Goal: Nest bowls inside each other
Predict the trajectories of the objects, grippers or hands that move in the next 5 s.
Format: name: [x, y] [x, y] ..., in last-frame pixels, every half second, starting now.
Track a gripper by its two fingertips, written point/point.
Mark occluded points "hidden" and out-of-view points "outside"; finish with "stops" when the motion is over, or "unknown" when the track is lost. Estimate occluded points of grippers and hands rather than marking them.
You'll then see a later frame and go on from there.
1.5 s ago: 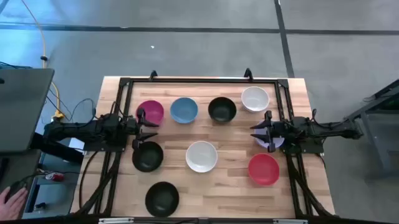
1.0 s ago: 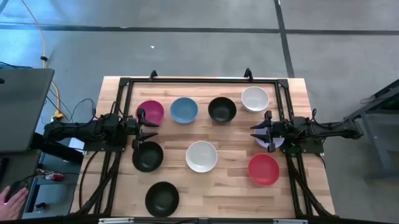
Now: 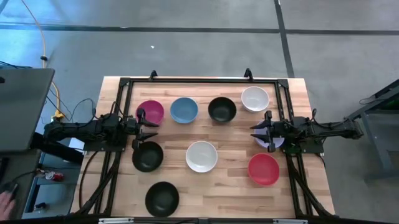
robot's right gripper: [250, 134]/[250, 129] [250, 134]/[250, 129] [250, 134]/[250, 129] [250, 134]/[250, 129] [250, 134]/[250, 129] [250, 135]/[249, 129] [251, 134]/[250, 129] [251, 133]/[250, 128] [249, 130]/[249, 125] [253, 119]/[254, 115] [277, 103]/[280, 101]

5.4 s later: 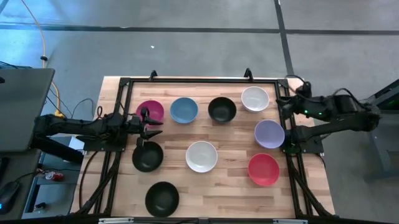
robot's right gripper: [275, 100]/[279, 97] [274, 94]/[279, 92] [268, 86]/[273, 84] [262, 87]/[266, 85] [262, 87]/[266, 84] [261, 90]/[265, 87] [260, 91]/[264, 88] [260, 90]/[263, 87] [259, 90]/[261, 89] stops

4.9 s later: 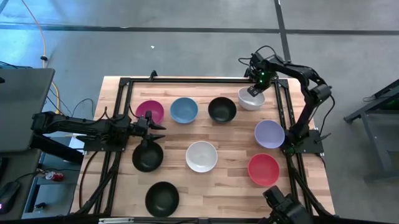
white bowl: [251, 98] [252, 98] [251, 97] [248, 95] [235, 106] [220, 118] [211, 136] [204, 147] [203, 151] [201, 154] [200, 156]
robot's right gripper: [260, 92]/[260, 92] [261, 91]/[261, 91] [261, 90]/[261, 90] [260, 87]/[260, 87] [246, 94]/[246, 94] [230, 109]/[230, 109] [222, 127]/[222, 127] [215, 138]/[215, 138] [210, 141]/[210, 141] stops

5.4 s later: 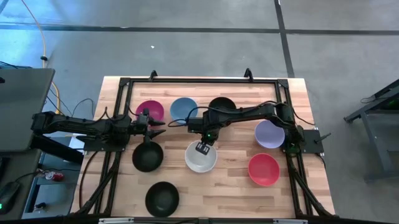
robot's left gripper: [166, 124]/[166, 130] [166, 124]/[166, 130] [166, 124]/[166, 130] [165, 116]/[166, 123] [160, 92]/[164, 98] [172, 92]/[174, 97] [176, 91]/[178, 95] [177, 95]/[179, 99] [178, 98]/[180, 103] [174, 99]/[176, 103] [173, 100]/[175, 105]
robot's right gripper: [208, 143]/[208, 142] [206, 146]/[208, 140] [213, 122]/[216, 117] [222, 98]/[225, 92] [220, 88]/[222, 81] stops

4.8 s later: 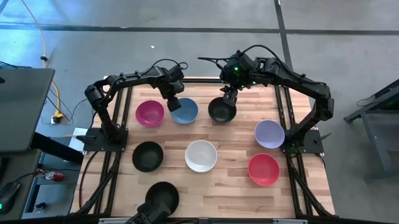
blue bowl: [184, 110] [184, 110] [179, 113] [183, 111] [189, 108] [190, 121] [192, 134] [195, 141] [196, 146] [198, 150] [200, 154]
robot's left gripper: [173, 100]/[175, 105] [174, 101]/[175, 104] [174, 102]/[174, 103] [177, 101]/[177, 101] [185, 94]/[185, 94] [188, 107]/[188, 107] [192, 119]/[192, 119] [195, 126]/[195, 126] [203, 135]/[203, 135] [203, 136]/[203, 136] [202, 139]/[202, 139]
robot's right gripper: [221, 90]/[223, 83] [221, 90]/[223, 83] [221, 90]/[223, 83] [221, 90]/[223, 84] [230, 82]/[233, 76] [240, 72]/[244, 67] [246, 66]/[250, 62] stops

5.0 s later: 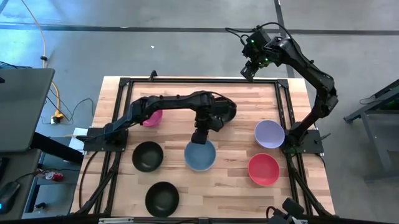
robot's left gripper: [202, 139]/[202, 139] [209, 133]/[207, 137] [196, 105]/[194, 113] [167, 75]/[168, 85] [145, 75]/[147, 85] [135, 77]/[138, 86] [143, 73]/[145, 83] [151, 75]/[154, 84] stops
robot's right gripper: [248, 66]/[251, 62] [245, 66]/[249, 62] [241, 81]/[244, 78] [234, 90]/[237, 87] [228, 94]/[230, 90] [228, 101]/[229, 97] [230, 102]/[231, 99] [228, 99]/[228, 99] [229, 100]/[229, 100] [231, 101]/[231, 101] [232, 98]/[232, 98]

